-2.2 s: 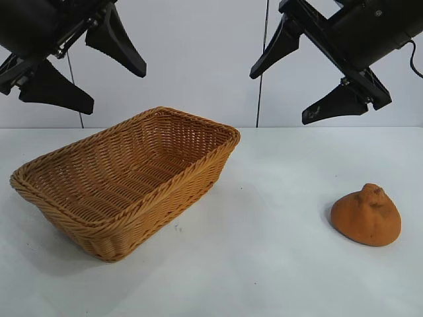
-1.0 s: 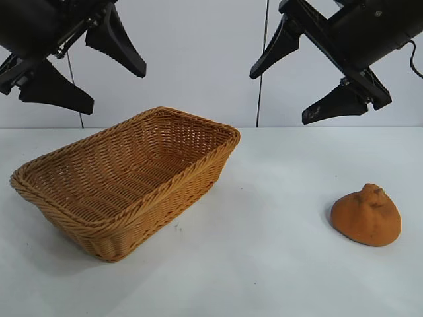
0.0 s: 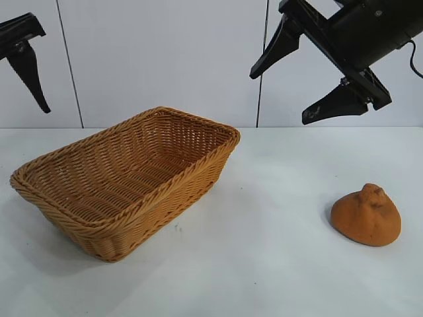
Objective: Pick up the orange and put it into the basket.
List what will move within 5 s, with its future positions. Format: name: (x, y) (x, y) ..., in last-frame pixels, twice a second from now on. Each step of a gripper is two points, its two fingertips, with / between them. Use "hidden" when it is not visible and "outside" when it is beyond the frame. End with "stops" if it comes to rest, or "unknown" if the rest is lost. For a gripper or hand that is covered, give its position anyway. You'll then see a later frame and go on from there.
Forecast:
brown wicker basket: (125, 182) (125, 182) (125, 182) (126, 182) (136, 180) (157, 160) (176, 155) (176, 171) (183, 195) stops
left gripper: (48, 112)/(0, 144) (52, 137)/(0, 175) (66, 164)/(9, 207) (78, 208)/(30, 250) (64, 210)/(55, 228) (76, 173)/(65, 186) (89, 159)/(73, 163) (92, 171)/(75, 173) (107, 192)/(79, 196) (119, 160)/(64, 172) (81, 100)/(31, 113)

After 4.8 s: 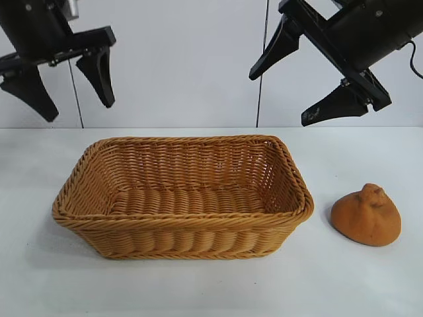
soft knobbed orange: (366, 217) (366, 217) (366, 217) (366, 217) (366, 217) (366, 217) (366, 216) (368, 215) (370, 213) (373, 195) (376, 94)
left gripper: (109, 107)/(51, 121) (32, 91)/(0, 101) (1, 92)/(0, 102) outside outside outside outside outside outside outside outside
right gripper: (251, 79)/(303, 124) (251, 80)/(303, 125) (251, 81)/(302, 127) (251, 82)/(302, 127) (270, 89)/(328, 126) (298, 99)/(363, 123) (344, 115)/(414, 129) (351, 154)/(405, 160) (357, 193)/(396, 191) (365, 190)/(394, 182) (368, 91)/(398, 81)

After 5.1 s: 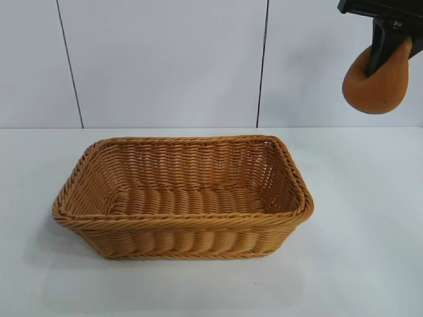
soft knobbed orange: (377, 78) (306, 84) (197, 99) (191, 179) (192, 191) (192, 196) stops
right gripper: (369, 75)/(399, 65) (298, 82)/(327, 70) (190, 97)/(219, 84) (185, 177)/(208, 165) (173, 159)/(210, 152) (152, 114)/(212, 116) (189, 92)/(247, 92) (292, 80)/(346, 80) (342, 75)/(397, 77) (381, 76)/(422, 79) outside

